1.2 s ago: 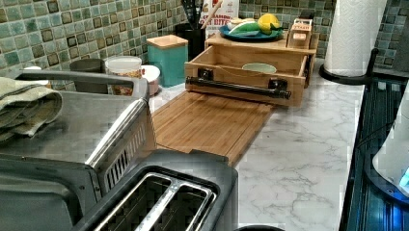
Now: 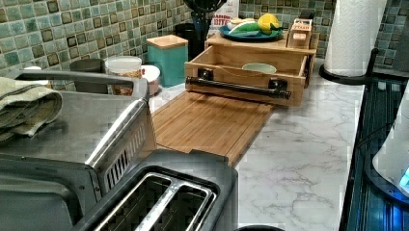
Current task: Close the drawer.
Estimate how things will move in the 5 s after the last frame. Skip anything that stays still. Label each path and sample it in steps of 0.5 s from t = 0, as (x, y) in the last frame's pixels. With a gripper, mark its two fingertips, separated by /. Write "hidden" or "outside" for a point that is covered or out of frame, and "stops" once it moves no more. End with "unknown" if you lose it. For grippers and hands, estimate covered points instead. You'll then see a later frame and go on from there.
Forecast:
wooden drawer with black handle: (246, 75) (246, 75) (246, 75) (246, 75) (246, 75) (247, 74) (248, 73) (251, 70) (253, 67) (256, 65) (259, 62)
black robot gripper: (199, 47)/(201, 45) (200, 58)/(203, 56) (204, 73)/(207, 71) (213, 92)/(217, 90) (222, 111)/(226, 109) (231, 109)/(234, 108) (237, 105)/(240, 103) (240, 95)/(243, 93) (244, 90)/(246, 88) (247, 86)/(249, 84) (250, 80)/(252, 78)

